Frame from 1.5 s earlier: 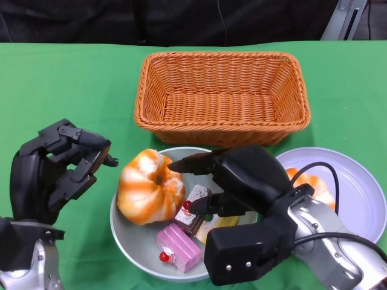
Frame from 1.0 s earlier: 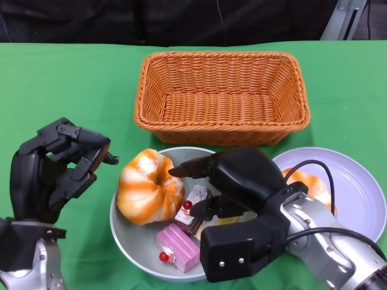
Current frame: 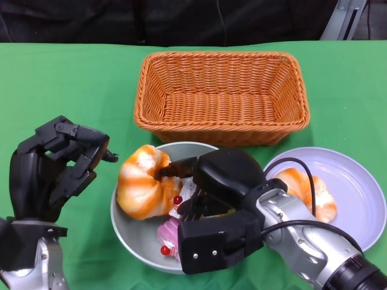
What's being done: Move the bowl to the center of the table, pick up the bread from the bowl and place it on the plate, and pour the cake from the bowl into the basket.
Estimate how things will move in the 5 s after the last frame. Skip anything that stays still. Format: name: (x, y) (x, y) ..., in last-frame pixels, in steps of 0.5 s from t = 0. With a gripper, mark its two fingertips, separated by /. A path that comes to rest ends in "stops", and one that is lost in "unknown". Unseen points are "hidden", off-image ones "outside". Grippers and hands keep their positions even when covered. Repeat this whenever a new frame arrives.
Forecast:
orange striped ring bread: (149, 182) (150, 182) (150, 182) (149, 182) (149, 182) (150, 180) (151, 172) stops
pale gray bowl: (184, 208) (184, 208) (184, 208) (184, 208) (184, 208) (181, 208) (167, 211) (162, 211) stops
pink striped cake slice: (178, 241) (178, 241) (178, 241) (178, 241) (178, 241) (174, 241) (154, 239) (147, 237) stops
chocolate cake slice: (188, 202) (190, 203) (191, 204) (192, 204) (192, 204) (190, 206) (183, 213) (180, 214) stops
yellow cake slice: (215, 220) (215, 220) (215, 220) (215, 220) (215, 220) (212, 223) (196, 236) (189, 238) (192, 240) stops
left black robot gripper: (107, 141)/(105, 138) (106, 141)/(105, 139) (106, 141)/(104, 139) (104, 140)/(103, 138) (97, 136)/(96, 134) (88, 132)/(87, 129) (87, 127)/(85, 124) (90, 126)/(88, 124) (89, 128)/(88, 125) stops
right black robot gripper: (178, 210)/(157, 174) (178, 208)/(159, 170) (179, 206)/(161, 166) (180, 211)/(160, 166) (173, 227)/(149, 177) (166, 229)/(140, 176) (167, 221)/(141, 164) (168, 216)/(143, 159) (166, 212)/(142, 157) (168, 203)/(145, 148) (171, 190)/(149, 135)

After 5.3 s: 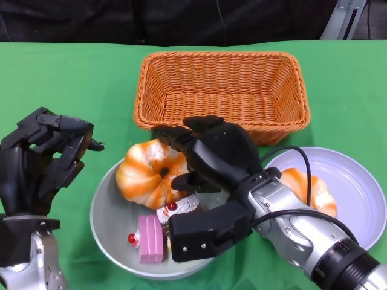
orange striped ring bread: (152, 173) (152, 173) (152, 174) (151, 174) (151, 174) (150, 176) (150, 178) (146, 171) (140, 162) (149, 155) (163, 147)
right black robot gripper: (172, 184)/(152, 130) (168, 176)/(151, 123) (169, 178)/(152, 126) (169, 179)/(152, 128) (167, 178)/(152, 129) (164, 173)/(148, 134) (163, 169)/(145, 136) (160, 163)/(141, 134) (156, 154)/(136, 125) (169, 148)/(150, 123) (188, 142)/(170, 120)

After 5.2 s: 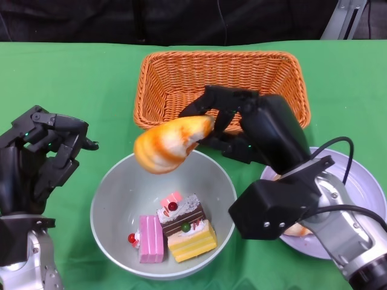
orange striped ring bread: (172, 143) (210, 120) (261, 104) (314, 126) (324, 172) (330, 196) (334, 202) (334, 204) (334, 203) (327, 198) (324, 205)
left black robot gripper: (86, 127)/(84, 125) (87, 123)/(86, 120) (84, 120)/(83, 117) (82, 120)/(82, 117) (81, 121)/(80, 118) (79, 122)/(79, 119) (80, 123)/(79, 120) (81, 124)/(81, 121) stops
right black robot gripper: (198, 140)/(180, 115) (239, 123)/(227, 94) (284, 116)/(283, 80) (333, 142)/(339, 101) (340, 184)/(343, 149) (344, 208)/(350, 174) (345, 213)/(355, 182) (344, 214)/(354, 184) (344, 212)/(357, 182) (340, 206)/(352, 176) (334, 204)/(335, 173)

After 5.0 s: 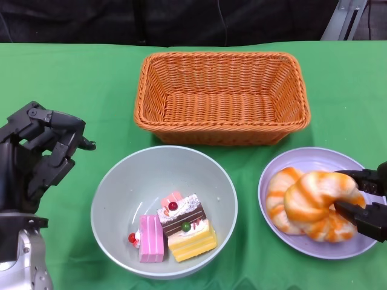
orange striped ring bread: (324, 205) (324, 205) (325, 205) (338, 201) (337, 206) (336, 210) stops
left black robot gripper: (83, 126)/(82, 123) (84, 128)/(83, 125) (86, 131)/(85, 128) (86, 132)/(85, 129) (85, 133)/(84, 130) (89, 141)/(88, 138) (91, 158)/(91, 155) (89, 181)/(99, 160) (67, 220)/(91, 174) (71, 246)/(104, 202) (82, 269)/(122, 234)
right black robot gripper: (334, 204)/(335, 173) (332, 203)/(333, 169) (325, 197)/(330, 153) (327, 194)/(334, 137) (334, 165)/(331, 129) (321, 186)/(320, 183) (323, 184)/(322, 181) (314, 189)/(313, 184) (313, 183)/(311, 178) (313, 178)/(312, 174) (314, 174)/(313, 169)

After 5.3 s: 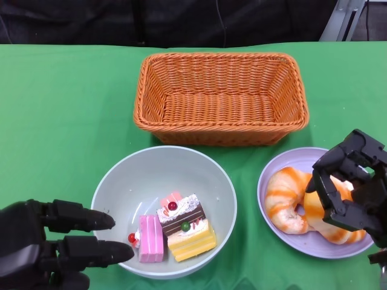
pale gray bowl: (163, 212) (163, 212) (163, 212) (163, 212) (163, 212) (163, 212) (164, 212) (162, 214) (172, 217) (180, 215) (177, 206)
pink striped cake slice: (149, 239) (149, 239) (149, 239) (149, 239) (149, 239) (149, 239) (150, 239) (149, 240) (157, 242) (163, 239) (164, 233)
chocolate cake slice: (181, 216) (181, 216) (181, 216) (181, 216) (181, 216) (181, 216) (181, 215) (180, 217) (189, 221) (195, 222) (193, 210)
yellow cake slice: (192, 240) (192, 240) (192, 240) (192, 240) (192, 240) (192, 240) (192, 240) (191, 241) (197, 248) (201, 248) (203, 234)
small salmon-colored cake: (172, 201) (172, 201) (172, 201) (172, 201) (172, 201) (172, 201) (172, 201) (171, 201) (181, 205) (189, 205) (185, 198)
left black robot gripper: (88, 283)/(133, 253) (94, 282)/(137, 254) (93, 280)/(136, 253) (102, 278)/(144, 254) (110, 278)/(151, 257) (114, 282)/(157, 260) (118, 281)/(158, 260) (118, 283)/(155, 266) (128, 280)/(157, 266) (137, 272)/(152, 265) (143, 266)/(154, 253)
right black robot gripper: (315, 171)/(314, 167) (308, 176)/(307, 172) (303, 178)/(301, 173) (299, 181)/(298, 176) (296, 184)/(295, 178) (294, 184)/(292, 178) (291, 188)/(290, 182) (291, 188)/(290, 182) (290, 190)/(289, 183) stops

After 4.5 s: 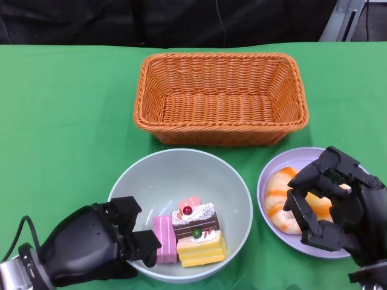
pale gray bowl: (180, 215) (177, 206) (183, 199) (187, 191) (191, 182) (200, 156) (215, 129) (229, 114) (244, 98) (245, 84) (250, 69)
pink striped cake slice: (163, 239) (164, 233) (173, 228) (178, 223) (181, 216) (190, 193) (202, 165) (215, 149) (228, 133) (228, 114) (232, 96)
chocolate cake slice: (195, 222) (193, 210) (202, 202) (208, 194) (212, 186) (221, 161) (233, 133) (246, 116) (259, 99) (255, 83) hidden
yellow cake slice: (201, 248) (203, 234) (212, 228) (219, 222) (224, 215) (233, 187) (244, 155) (257, 137) (269, 118) hidden hidden
small salmon-colored cake: (189, 205) (185, 198) (196, 189) (204, 179) (210, 170) hidden hidden hidden hidden hidden hidden
left black robot gripper: (137, 272)/(152, 265) (143, 266)/(154, 253) (149, 263)/(156, 252) (151, 260)/(155, 252) (152, 254)/(154, 245) (162, 227)/(164, 213) (179, 196)/(180, 176) (195, 178)/(196, 151) (211, 160)/(213, 126) (221, 140)/(223, 101) (231, 120)/(228, 75)
right black robot gripper: (290, 191)/(288, 185) (289, 192)/(288, 185) (288, 193)/(286, 187) (287, 194)/(285, 188) (285, 195)/(283, 188) (281, 198)/(279, 192) (276, 202)/(274, 196) (274, 206)/(271, 199) (271, 210)/(267, 203) (266, 212)/(262, 206) (264, 214)/(259, 209)

